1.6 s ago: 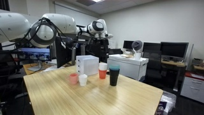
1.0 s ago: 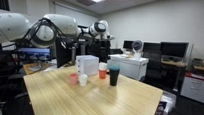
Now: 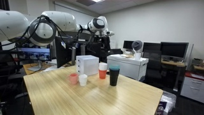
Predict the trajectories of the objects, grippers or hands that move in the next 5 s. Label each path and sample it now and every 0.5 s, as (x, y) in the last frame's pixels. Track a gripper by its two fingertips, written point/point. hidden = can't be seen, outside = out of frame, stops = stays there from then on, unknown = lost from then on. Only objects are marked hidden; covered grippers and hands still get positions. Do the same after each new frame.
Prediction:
gripper: (109, 55)/(108, 56) (105, 60)/(103, 60) (107, 57)/(105, 57) (108, 58)/(106, 58) (108, 58)/(106, 58) (107, 57)/(105, 58) (108, 56)/(106, 57) (108, 50)/(106, 50) (106, 43)/(104, 44) (106, 39)/(104, 40) (108, 36)/(104, 37)

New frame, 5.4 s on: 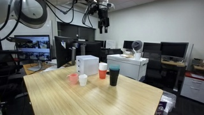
gripper: (106, 33)/(101, 33) (103, 29)/(98, 30) (102, 24)/(96, 25) (101, 16)/(95, 19) (100, 8)/(94, 12) (98, 0)/(92, 5) outside/(91, 4) outside/(93, 5) (105, 4)/(95, 10) (106, 9)/(95, 14) (104, 16)/(94, 19)

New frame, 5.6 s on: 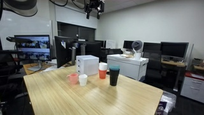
gripper: (98, 19)/(88, 19) (97, 19)/(87, 19) (98, 19)/(87, 19) (98, 18)/(87, 18) (99, 7)/(86, 10) outside/(86, 4) (89, 6)/(77, 9) (86, 7)/(74, 9) (88, 15)/(76, 13) (87, 20)/(76, 17) (78, 19)/(69, 14)

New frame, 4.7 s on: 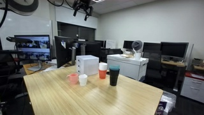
gripper: (85, 20)/(75, 16) (74, 17)/(66, 12) (70, 14)/(62, 9) (65, 12)/(59, 7) (62, 16)/(58, 12) (54, 16)/(51, 12) (58, 30)/(50, 23) (64, 45)/(53, 38) (66, 50)/(54, 45) (66, 50)/(54, 45) (70, 51)/(58, 46)

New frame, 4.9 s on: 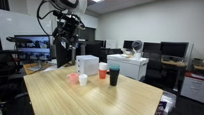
gripper: (67, 50)/(55, 45) (81, 54)/(69, 51) (93, 53)/(82, 52) (99, 54)/(88, 54) (99, 55)/(89, 54) (100, 59)/(90, 58) (102, 65)/(92, 64) (102, 71)/(93, 70) (102, 72)/(96, 71) (100, 72)/(99, 72) (97, 69)/(97, 69)

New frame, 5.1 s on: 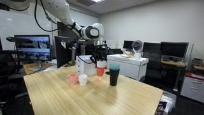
white plastic cup: (101, 65) (103, 57) (106, 47) (112, 46) (113, 48) (113, 51) (114, 51) (116, 50) (116, 52) (116, 56) (115, 59)
red plastic cup: (100, 72) (102, 64) (107, 55) (113, 54) (113, 56) (114, 59) (115, 59) (116, 58) (116, 60) (117, 63) (115, 66)
gripper: (97, 68)/(97, 68) (99, 61)/(98, 61) (103, 51)/(103, 51) (109, 51)/(109, 51) (110, 54)/(109, 54) (110, 57)/(109, 57) (110, 57)/(110, 56) (112, 54)/(112, 54) (113, 56)/(112, 56) (113, 60)/(113, 60) (112, 62)/(111, 62)

